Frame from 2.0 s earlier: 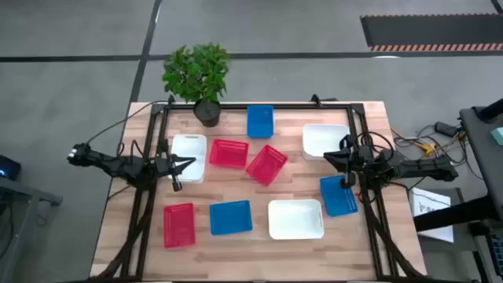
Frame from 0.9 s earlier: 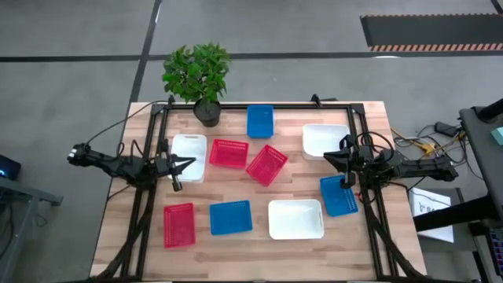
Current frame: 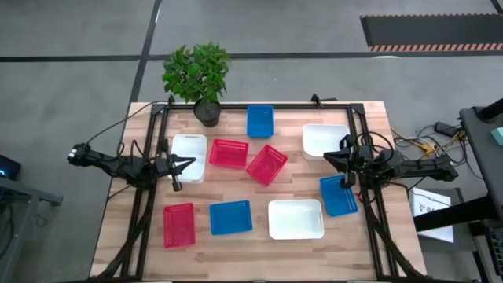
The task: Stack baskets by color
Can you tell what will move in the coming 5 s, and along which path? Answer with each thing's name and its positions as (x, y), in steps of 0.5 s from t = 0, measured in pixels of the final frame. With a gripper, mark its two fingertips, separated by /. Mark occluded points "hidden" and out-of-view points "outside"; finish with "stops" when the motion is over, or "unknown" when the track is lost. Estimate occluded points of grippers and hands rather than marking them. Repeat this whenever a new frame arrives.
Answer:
robot's left gripper: (196, 159)/(196, 159) (196, 159)/(196, 159) (196, 159)/(196, 159) (194, 156)/(194, 156) (181, 145)/(181, 145) (170, 138)/(170, 138) (163, 134)/(163, 134) (158, 131)/(158, 131) stops
robot's right gripper: (319, 158)/(319, 157) (319, 158)/(319, 157) (319, 158)/(319, 157) (319, 159)/(319, 158) (312, 156)/(312, 155) (293, 163)/(293, 162) (269, 170)/(269, 169) (268, 177)/(268, 169) (280, 179)/(276, 170) (282, 173)/(277, 166) (278, 171)/(278, 171)

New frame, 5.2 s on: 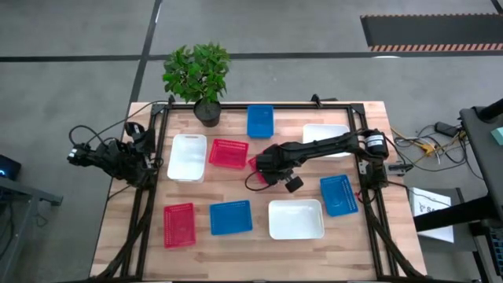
red perforated basket: (268, 164) (263, 153) (246, 144) (233, 140) (233, 141) (233, 147) (230, 153) stops
robot's left gripper: (159, 131)/(159, 131) (159, 131)/(159, 131) (159, 131)/(159, 131) (159, 131)/(159, 131) (159, 131)/(159, 131) (159, 131)/(159, 131) (160, 131)/(160, 131) (160, 132)/(160, 132) (175, 140)/(175, 140) (195, 144)/(195, 144) (207, 151)/(207, 151)
robot's right gripper: (279, 172)/(279, 172) (271, 164)/(271, 164) (251, 159)/(251, 159) (236, 155)/(236, 155) (235, 155)/(235, 155) (240, 157)/(240, 157) (237, 159)/(239, 153) (238, 158)/(239, 153) (262, 171)/(262, 170) (279, 166)/(279, 165) (284, 179)/(284, 172)

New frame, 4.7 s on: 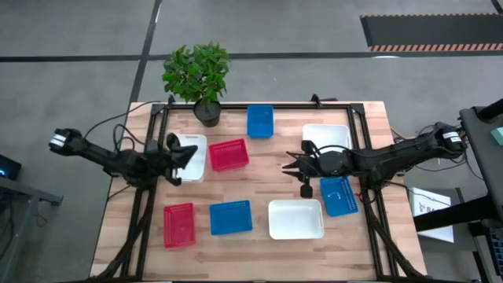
white plastic basket: (296, 219) (296, 219) (296, 219) (296, 219) (296, 219) (293, 215) (289, 208) (284, 157) (310, 144) (331, 133) (330, 133)
robot's right gripper: (282, 170)/(282, 168) (288, 185)/(287, 177) (288, 220)/(287, 212) (299, 241)/(298, 231) (296, 243)/(295, 235) (296, 239)/(295, 239) (292, 229)/(292, 229) (290, 179)/(290, 179) (319, 152)/(319, 152) (329, 153)/(329, 153) (327, 153)/(327, 153)

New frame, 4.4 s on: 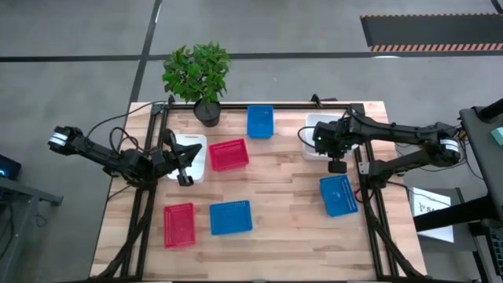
robot's left gripper: (201, 144)/(201, 144) (201, 144)/(201, 144) (201, 144)/(201, 144) (201, 144)/(201, 144) (201, 144)/(201, 144) (201, 144)/(201, 144) (210, 150)/(210, 150) (226, 161)/(226, 161) (241, 180)/(241, 180) (231, 198)/(231, 198) (232, 199)/(230, 206)
robot's right gripper: (329, 153)/(329, 153) (327, 154)/(327, 154) (328, 152)/(328, 152) (329, 152)/(329, 152) (326, 153)/(326, 152) (329, 154)/(330, 149) (304, 161)/(305, 158) (295, 181)/(295, 179) (300, 201)/(300, 194) stops

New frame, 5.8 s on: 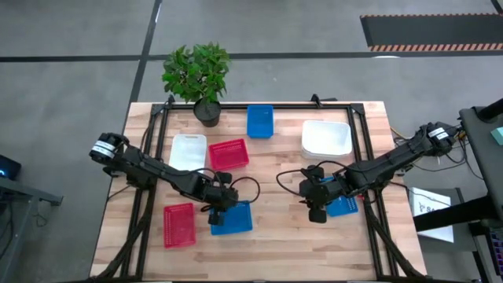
blue perforated basket: (231, 217) (237, 211) (253, 154) (260, 126) (262, 122) stops
robot's left gripper: (232, 202)/(232, 205) (239, 194)/(239, 194) (241, 127)/(241, 127) (246, 123)/(246, 123) (248, 120)/(248, 120) (247, 117)/(247, 117) (246, 116)/(247, 117) (247, 116)/(247, 116) (245, 115)/(248, 116) (251, 120)/(254, 121) (244, 142)/(246, 145)
robot's right gripper: (299, 202)/(299, 195) (303, 212)/(303, 205) (312, 207)/(311, 201) (317, 186)/(317, 183) (317, 186)/(317, 184) (316, 185)/(316, 183) (316, 185)/(316, 183) (316, 185)/(316, 183) (316, 185)/(316, 183) (314, 186)/(314, 184) (286, 167)/(286, 167)

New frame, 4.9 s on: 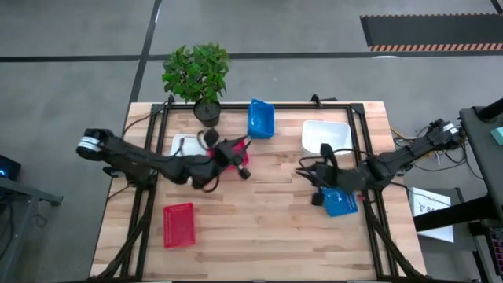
robot's left gripper: (247, 136)/(250, 140) (233, 146)/(236, 149) (215, 138)/(217, 142) (212, 138)/(215, 142) (215, 143)/(218, 146) (237, 172)/(238, 176) (213, 187)/(213, 187) (197, 218)/(197, 218) (188, 237)/(194, 238) (185, 228)/(196, 230) (190, 226)/(198, 228)
robot's right gripper: (295, 170)/(295, 169) (259, 130)/(259, 130) (248, 112)/(248, 112) (248, 113)/(248, 113) (265, 148)/(265, 148) (286, 184)/(286, 184) (293, 172)/(293, 172) (302, 173)/(302, 173) stops

